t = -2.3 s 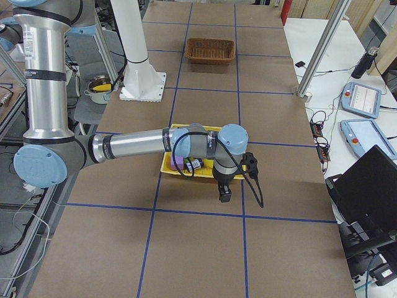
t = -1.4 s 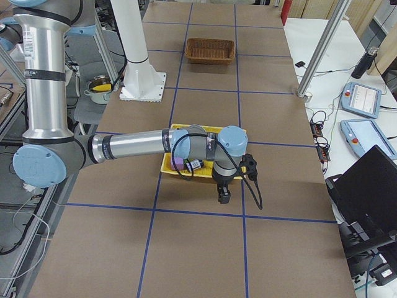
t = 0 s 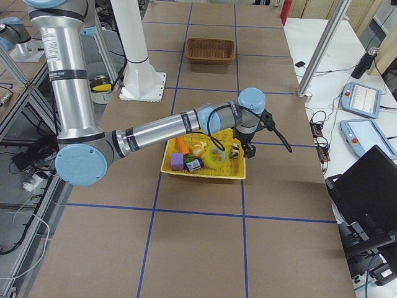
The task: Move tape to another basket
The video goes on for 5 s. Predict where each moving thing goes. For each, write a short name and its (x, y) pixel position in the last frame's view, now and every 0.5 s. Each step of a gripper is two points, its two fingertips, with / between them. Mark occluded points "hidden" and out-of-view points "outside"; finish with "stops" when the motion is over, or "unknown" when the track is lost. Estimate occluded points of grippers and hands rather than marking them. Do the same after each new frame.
yellow tape roll: (215, 158) (215, 158) (215, 158) (215, 158) (215, 158) (215, 158) (215, 153) (216, 148) (216, 143) (222, 113) (228, 82)
left gripper: (249, 158)/(251, 155) (244, 160)/(246, 158) (239, 163)/(242, 160) (233, 165)/(238, 163) (229, 168)/(233, 165) (224, 170)/(229, 168) (224, 165)/(229, 164) (225, 160)/(229, 158) (226, 154)/(229, 152) (230, 119)/(233, 120) (234, 83)/(236, 85)

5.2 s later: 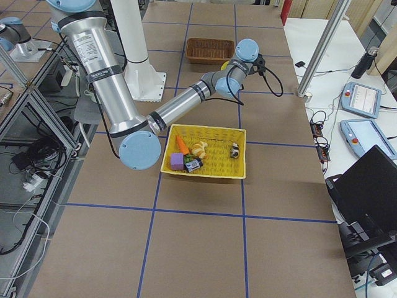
yellow tape roll: (230, 70) (220, 55) (210, 40) (204, 34) (198, 29) (198, 28) (196, 28) (193, 28) (193, 29) (204, 31) (211, 33)
left gripper: (235, 70)/(238, 72) (222, 56)/(224, 60) (210, 43)/(210, 49) (203, 38)/(203, 44) (197, 32)/(197, 39) (196, 32)/(196, 38) (196, 32)/(196, 38) (198, 33)/(198, 40) (205, 41)/(205, 48) (232, 72)/(233, 77) (250, 101)/(252, 103)
right gripper: outside outside (228, 21)/(228, 19) (216, 19)/(215, 15) (203, 17)/(203, 11) (200, 21)/(200, 13) (198, 23)/(198, 16) (197, 23)/(197, 17) (198, 23)/(198, 18) (208, 27)/(208, 23) (214, 32)/(214, 28)

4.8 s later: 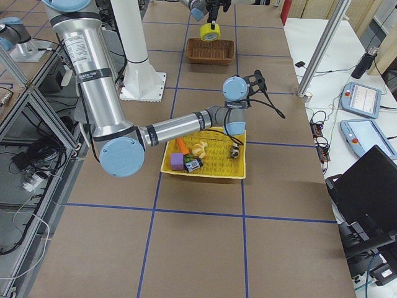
yellow tape roll: (210, 32) (213, 34) (217, 37) (220, 39) (216, 43) (216, 46) (215, 50) stops
left gripper: (246, 88)/(247, 92) (254, 114)/(256, 115) (262, 139)/(264, 139) (267, 162)/(270, 160) (254, 163)/(257, 161) (245, 175)/(247, 172) (237, 187)/(238, 184) (231, 195)/(232, 192) (229, 196)/(230, 194) (227, 198)/(227, 196) (225, 200)/(225, 198)
right gripper: (213, 29)/(213, 25) (215, 34)/(215, 30) (217, 39)/(217, 35) (218, 43)/(218, 40) (214, 48)/(214, 45) outside outside outside outside outside outside

